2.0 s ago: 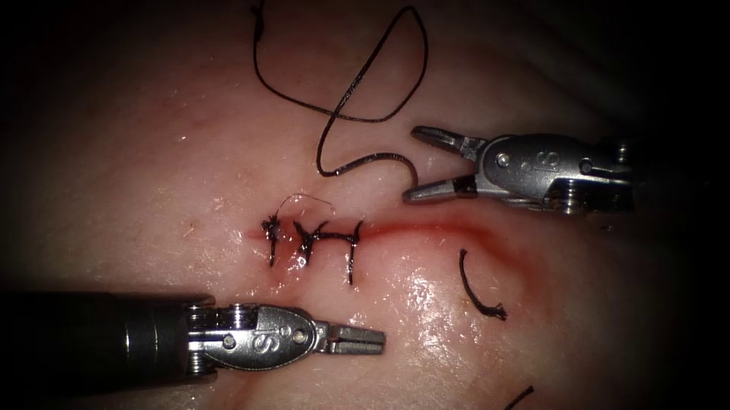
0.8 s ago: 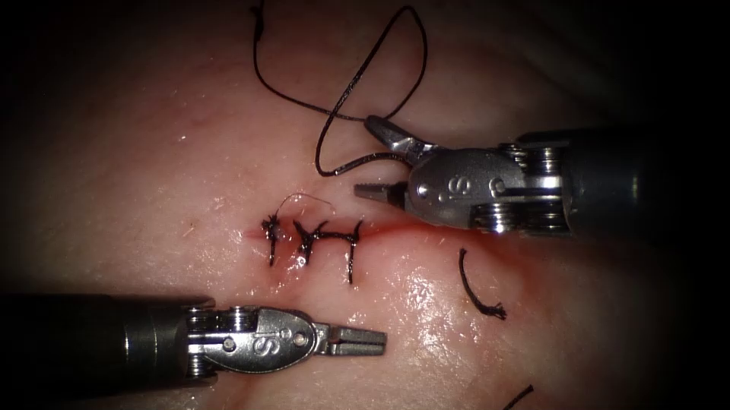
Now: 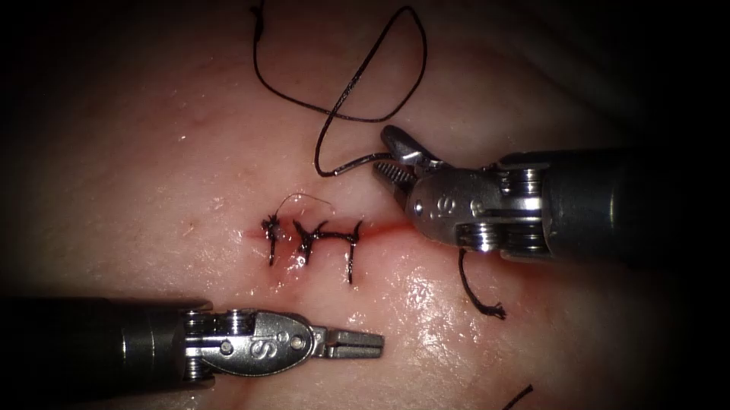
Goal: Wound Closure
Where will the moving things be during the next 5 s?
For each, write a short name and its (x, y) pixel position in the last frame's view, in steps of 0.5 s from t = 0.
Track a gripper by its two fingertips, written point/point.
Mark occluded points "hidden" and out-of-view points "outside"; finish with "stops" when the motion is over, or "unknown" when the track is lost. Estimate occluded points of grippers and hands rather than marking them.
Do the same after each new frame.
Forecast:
curved suture needle: (382, 166) (372, 151) (367, 164) (397, 160) (427, 156) (434, 158) (429, 156) (415, 153) (400, 152) (387, 161) (393, 183)
black suture thread: (346, 87) (340, 74) (339, 85) (350, 83) (360, 80) (365, 80) (360, 78) (351, 74) (343, 71) stops
left gripper: (383, 337)/(382, 353) (383, 338)/(382, 354) (397, 339)/(396, 355) (420, 312)/(420, 327) (444, 285)/(444, 300) (424, 259)/(425, 274) (411, 261)/(413, 276) (403, 282)/(405, 295) (396, 299)/(398, 310) stops
right gripper: (384, 130)/(375, 166) (386, 123)/(376, 151) (383, 139)/(376, 155) (401, 136)/(396, 153) (420, 132)/(416, 151) (417, 131)/(415, 151) (409, 124)/(409, 144) (397, 114)/(398, 132) (383, 107)/(386, 125) (365, 116)/(368, 134) (372, 123)/(373, 140)

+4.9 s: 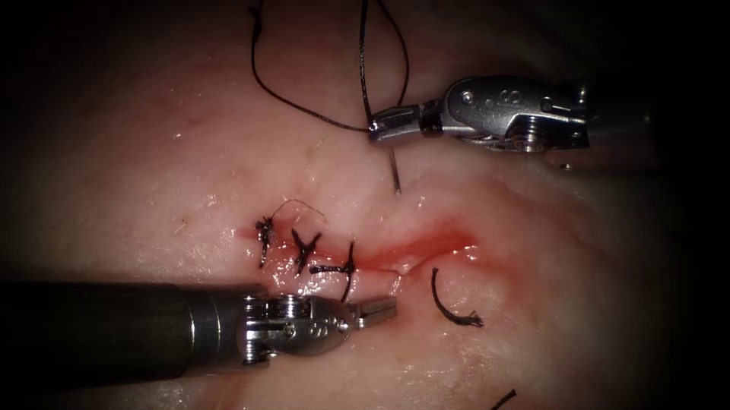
curved suture needle: (392, 179) (393, 201) (394, 232) (397, 240) (400, 229) (403, 222) (403, 227) (398, 234) (395, 256) (397, 277) (404, 270)
black suture thread: (339, 67) (338, 68) (336, 70) (335, 70) (335, 66) (342, 66) (340, 66) (338, 73) (335, 83) (333, 92) (337, 92)
left gripper: (395, 301)/(396, 313) (395, 298)/(396, 311) (393, 298)/(394, 310) (392, 298)/(393, 310) (390, 296)/(392, 310) (388, 296)/(390, 311) (391, 296)/(394, 310) (390, 298)/(392, 312) (390, 300)/(392, 313) (398, 298)/(399, 317) (416, 294)/(413, 328)
right gripper: (372, 120)/(373, 137) (372, 137)/(372, 154) (374, 168)/(373, 183) (372, 162)/(370, 193) (366, 125)/(363, 184) (374, 129)/(372, 151) (389, 109)/(380, 167) (382, 141)/(377, 172) (373, 174)/(370, 189) (378, 192)/(375, 209) (408, 184)/(407, 204)

